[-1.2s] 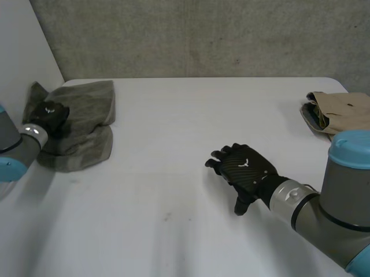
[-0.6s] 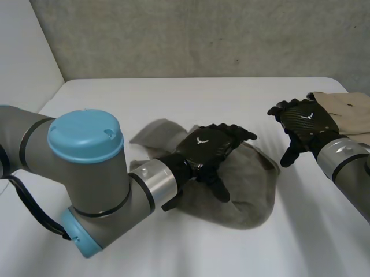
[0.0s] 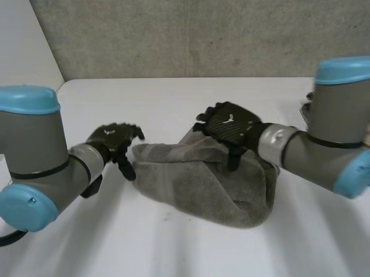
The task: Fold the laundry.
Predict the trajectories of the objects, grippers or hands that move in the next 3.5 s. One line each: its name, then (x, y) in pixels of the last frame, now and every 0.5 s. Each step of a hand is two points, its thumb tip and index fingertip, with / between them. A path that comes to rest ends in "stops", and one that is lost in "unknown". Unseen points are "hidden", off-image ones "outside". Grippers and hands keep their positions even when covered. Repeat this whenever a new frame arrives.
grey towel: (211, 176) (210, 179) (217, 136) (213, 122) (206, 114) (198, 143) (194, 152) (194, 153)
left gloved robot hand: (132, 178)/(143, 138) (140, 173)/(148, 160) (152, 108)/(156, 55) (171, 160)/(169, 116) (146, 131)/(151, 112) (140, 111)/(147, 96) (142, 108)/(151, 93) (142, 109)/(153, 94)
right gloved robot hand: (232, 168)/(194, 128) (209, 155)/(194, 142) (244, 66)/(240, 51) (239, 55)/(227, 35) (258, 49)/(246, 28) (278, 144)/(268, 106) (271, 180)/(242, 126) (230, 203)/(212, 157)

